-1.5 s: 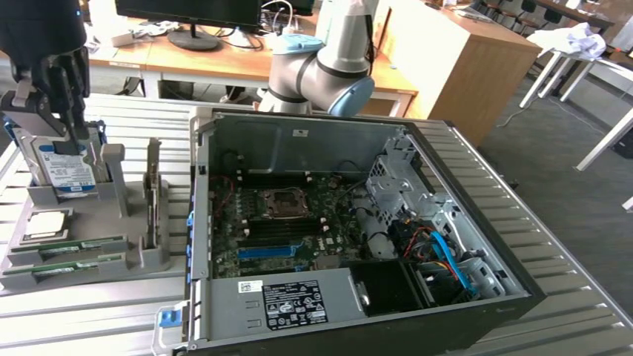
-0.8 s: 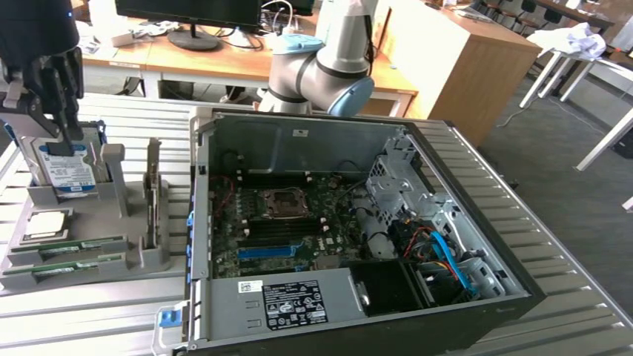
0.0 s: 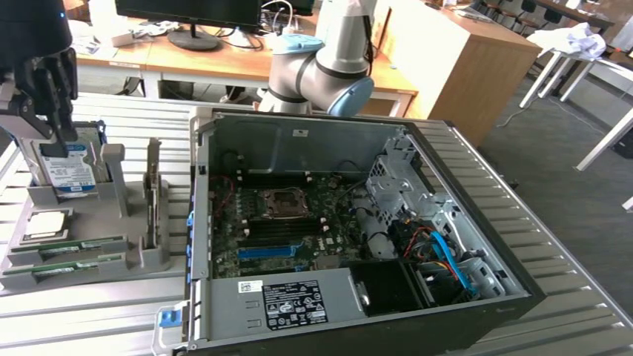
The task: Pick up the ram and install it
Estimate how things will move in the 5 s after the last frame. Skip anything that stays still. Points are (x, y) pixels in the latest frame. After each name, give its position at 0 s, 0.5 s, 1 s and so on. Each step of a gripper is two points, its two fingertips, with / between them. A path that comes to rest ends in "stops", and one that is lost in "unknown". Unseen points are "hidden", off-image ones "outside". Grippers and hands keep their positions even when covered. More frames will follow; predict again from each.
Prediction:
gripper: (69, 142)/(61, 156) (66, 142)/(57, 156) (62, 143)/(53, 157) (56, 144)/(47, 158) (48, 144)/(38, 158) (39, 145)/(28, 159) (31, 145)/(21, 159) (25, 145)/(14, 160) (17, 146)/(6, 161) (11, 147)/outside (5, 147)/outside

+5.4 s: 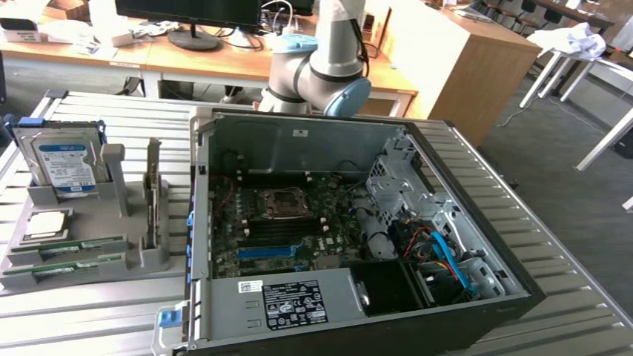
gripper: (1, 148)/outside outside outside outside outside outside outside outside outside outside outside

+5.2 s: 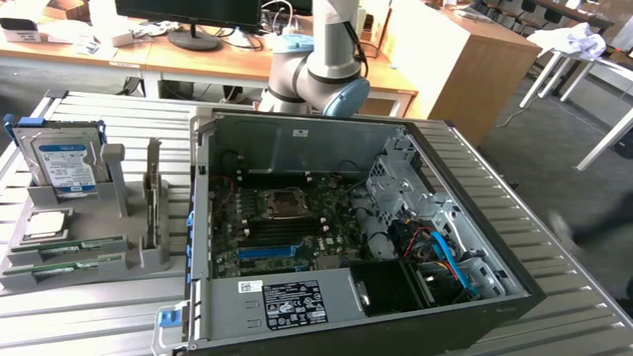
gripper: outside outside outside outside outside outside outside outside outside stops

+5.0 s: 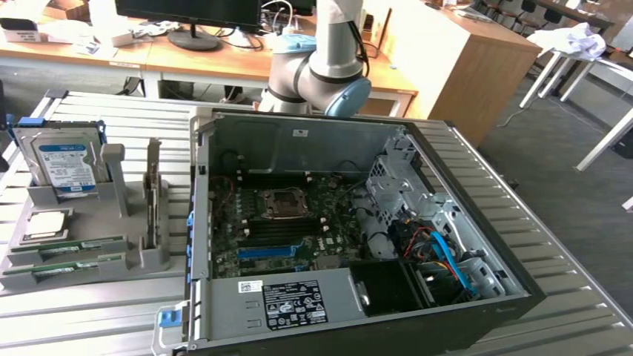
gripper: (0, 172)/outside (2, 174)/outside (3, 175)/outside (5, 177)/outside (6, 178)/outside (7, 179)/outside (7, 180)/outside (7, 182)/outside (7, 184)/outside (10, 186)/outside (14, 188)/(2, 204)

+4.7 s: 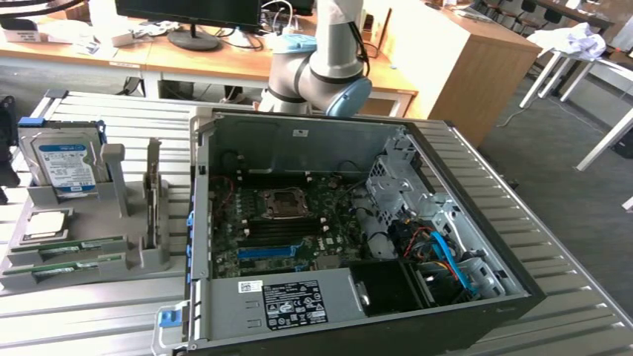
gripper: (11, 187)/outside (15, 188)/(4, 204) (17, 191)/(6, 207) (20, 193)/(9, 209) (22, 196)/(12, 212) (24, 198)/(14, 214) (26, 200)/(15, 216) (27, 201)/(17, 217) (29, 203)/(19, 219) (31, 205)/(21, 221) (33, 206)/(23, 222)

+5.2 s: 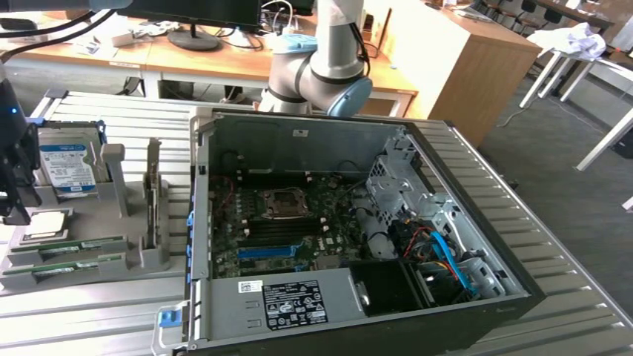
gripper: (33, 207)/(24, 223) (35, 209)/(25, 226) (36, 212)/(26, 228) (37, 215)/(27, 231) (37, 217)/(28, 234) (39, 220)/(30, 237) (40, 223)/(31, 239) (41, 226)/(32, 243) (42, 229)/(33, 246) (46, 231)/(37, 248) (52, 232)/(43, 249)

